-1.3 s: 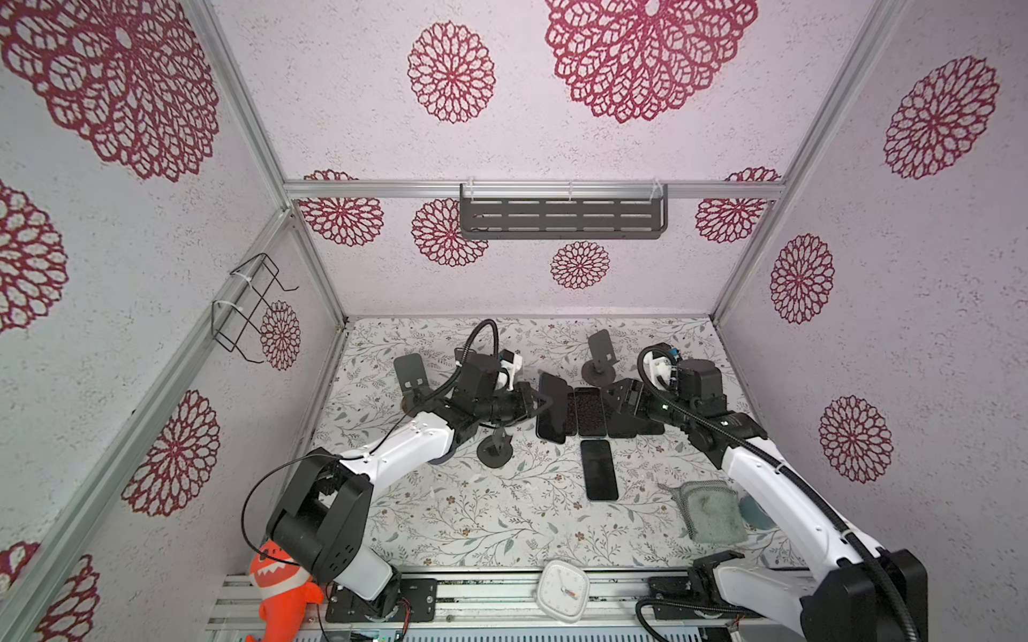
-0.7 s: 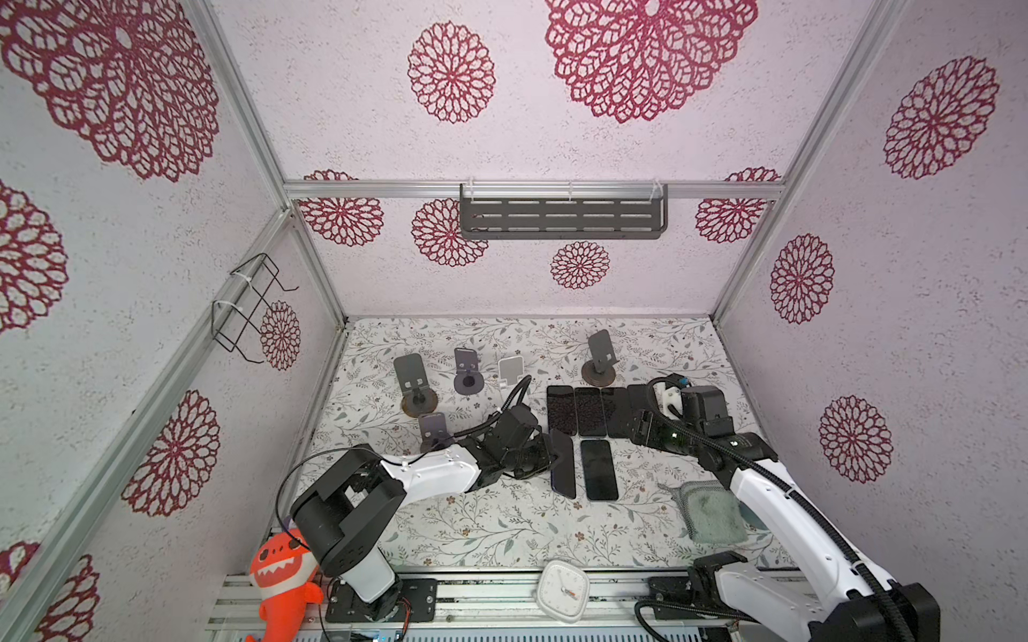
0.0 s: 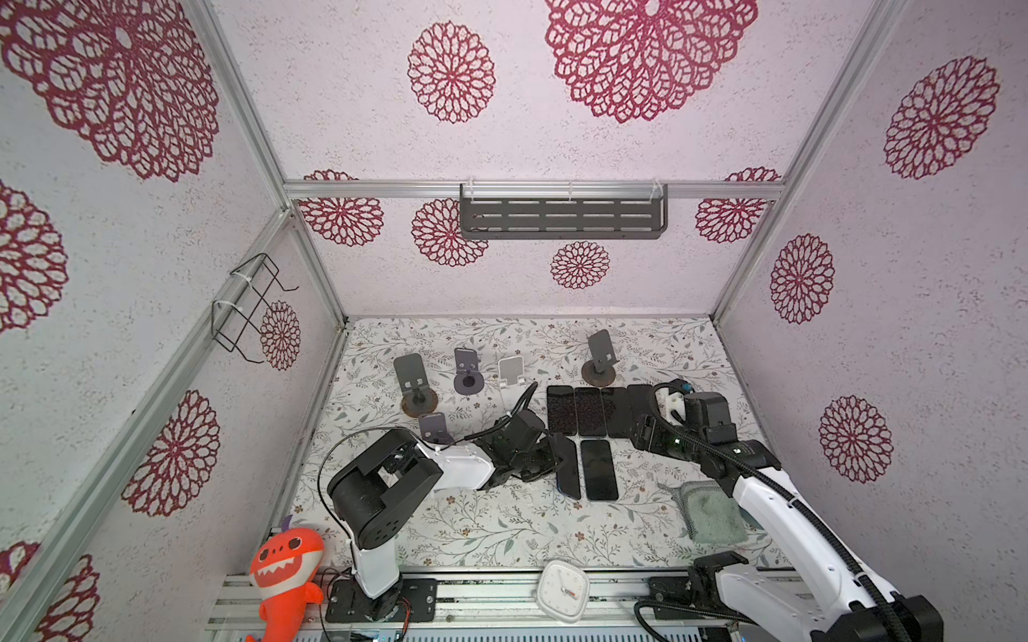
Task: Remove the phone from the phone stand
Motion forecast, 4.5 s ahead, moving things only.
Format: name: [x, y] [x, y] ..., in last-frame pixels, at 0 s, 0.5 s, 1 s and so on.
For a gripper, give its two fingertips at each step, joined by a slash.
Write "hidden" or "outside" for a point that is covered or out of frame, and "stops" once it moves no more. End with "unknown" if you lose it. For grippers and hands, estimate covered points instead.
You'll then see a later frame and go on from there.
robot's left gripper: [564, 463]/[567, 462] [559, 471]/[570, 464] [556, 468]/[584, 453] [543, 465]/[579, 453] [529, 432]/[571, 429] [349, 386]/[400, 371] [332, 420]/[373, 403] [342, 408]/[382, 393] stops
robot's right gripper: [626, 428]/[651, 435] [628, 426]/[654, 433] [627, 426]/[653, 433] [627, 426]/[653, 433] [642, 412]/[683, 421] [677, 424]/[723, 436] [673, 414]/[717, 426] [676, 405]/[719, 416] stops

